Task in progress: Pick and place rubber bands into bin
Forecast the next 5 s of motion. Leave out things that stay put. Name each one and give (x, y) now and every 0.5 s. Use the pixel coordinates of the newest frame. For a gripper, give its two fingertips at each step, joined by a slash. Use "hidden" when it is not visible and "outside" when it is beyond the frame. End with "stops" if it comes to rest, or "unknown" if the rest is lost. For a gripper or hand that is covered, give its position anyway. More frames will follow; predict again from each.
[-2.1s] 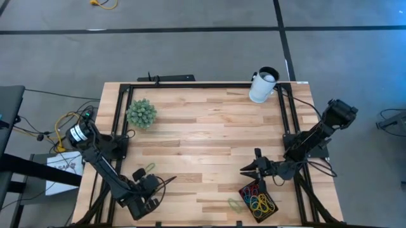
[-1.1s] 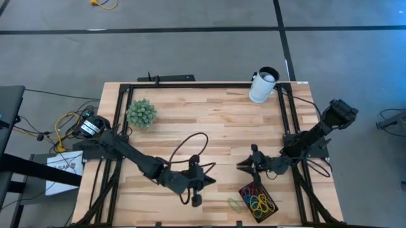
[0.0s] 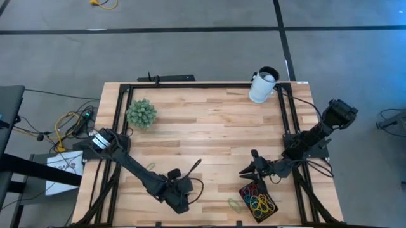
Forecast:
robot's left gripper: (187, 187)/(188, 192) (187, 188)/(187, 188) (200, 189)/(200, 189) (204, 186)/(204, 186) (204, 184)/(204, 184) (205, 184)/(205, 184) (207, 185)/(207, 185) (206, 185)/(206, 185) (201, 182)/(201, 182) (207, 186)/(207, 187) (209, 180)/(209, 186)
robot's right gripper: (240, 176)/(239, 174) (240, 176)/(239, 174) (240, 176)/(239, 174) (231, 179)/(231, 176) (207, 191)/(206, 187) (205, 190)/(205, 186) (205, 188)/(204, 185) (205, 187)/(205, 186) (212, 188)/(212, 188) (228, 193)/(228, 193) (246, 206)/(246, 206)

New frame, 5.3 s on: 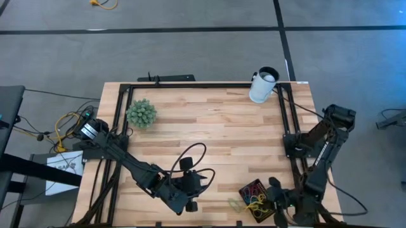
yellow rubber band: (252, 205) (255, 204) (257, 204) (257, 203) (257, 203) (257, 203) (256, 203) hidden hidden (261, 205) (261, 205)
robot's left gripper: (207, 178)/(208, 184) (207, 179)/(208, 185) (206, 178)/(207, 184) (206, 178)/(207, 184) (205, 178)/(206, 184) (204, 178)/(205, 184) (202, 177)/(203, 183) (199, 187)/(199, 193) (196, 193)/(196, 199) (195, 193)/(195, 199) (194, 196)/(194, 202)
robot's right gripper: (258, 206)/(258, 206) (271, 202)/(271, 202) (271, 207)/(271, 206) (259, 206)/(259, 203) (262, 204)/(264, 201) (264, 202)/(265, 200) (249, 212)/(250, 209) (235, 210)/(235, 207) stops

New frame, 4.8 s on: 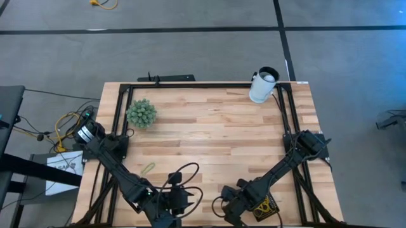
robot's left gripper: (194, 195)/(194, 202) (194, 196)/(194, 202) (194, 194)/(195, 200) (194, 194)/(194, 200) (194, 194)/(194, 200) (193, 193)/(194, 199) (193, 193)/(193, 199) (193, 192)/(193, 198) (193, 190)/(194, 196) (193, 191)/(194, 197) (184, 181)/(186, 187)
robot's right gripper: (232, 206)/(233, 203) (233, 207)/(234, 205) (233, 204)/(234, 202) (232, 197)/(232, 195) (231, 200)/(232, 198) (234, 197)/(234, 197) (254, 194)/(254, 194) (267, 176)/(267, 176) (260, 188)/(260, 188) (255, 192)/(255, 191) (254, 191)/(255, 188)

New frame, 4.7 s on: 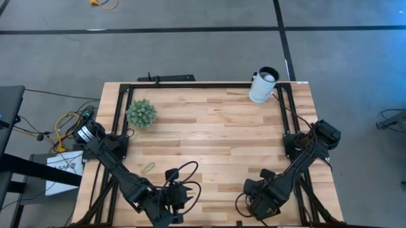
green rubber band: (148, 168) (148, 168) (148, 168) hidden hidden hidden hidden hidden hidden hidden (260, 197)
robot's left gripper: (192, 190)/(193, 196) (174, 173)/(176, 178) (151, 153)/(152, 156) (153, 174)/(154, 177) (149, 169)/(151, 171) (153, 164)/(155, 166) (152, 164)/(154, 166) (171, 171)/(171, 171) (220, 185)/(220, 185) (262, 199)/(262, 199) (264, 195)/(264, 196)
robot's right gripper: (257, 194)/(257, 192) (251, 178)/(251, 175) (258, 154)/(258, 151) (249, 168)/(248, 165) (243, 164)/(242, 162) (241, 155)/(241, 153) stops

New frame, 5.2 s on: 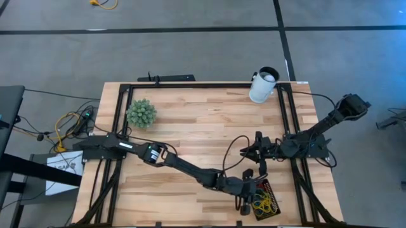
robot's left gripper: (264, 195)/(264, 199) (252, 183)/(252, 189) (185, 149)/(187, 155) (142, 156)/(144, 162) (150, 135)/(152, 140) (153, 127)/(156, 132) (169, 128)/(170, 134) (155, 128)/(155, 133) (153, 132)/(154, 137) (147, 132)/(147, 138) (150, 132)/(149, 138)
robot's right gripper: (240, 154)/(240, 151) (240, 153)/(239, 151) (246, 153)/(245, 150) (267, 133)/(266, 130) (264, 136)/(264, 133) (264, 130)/(264, 128) (266, 129)/(265, 126) (263, 132)/(263, 130) (263, 135)/(263, 132) (265, 135)/(265, 133) (261, 138)/(260, 135)

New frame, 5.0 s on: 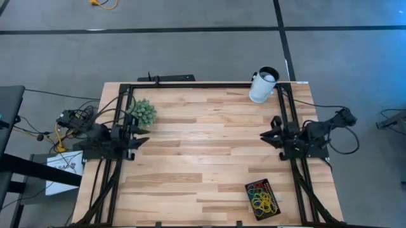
robot's left gripper: (150, 132)/(149, 138) (156, 139)/(156, 144) stops

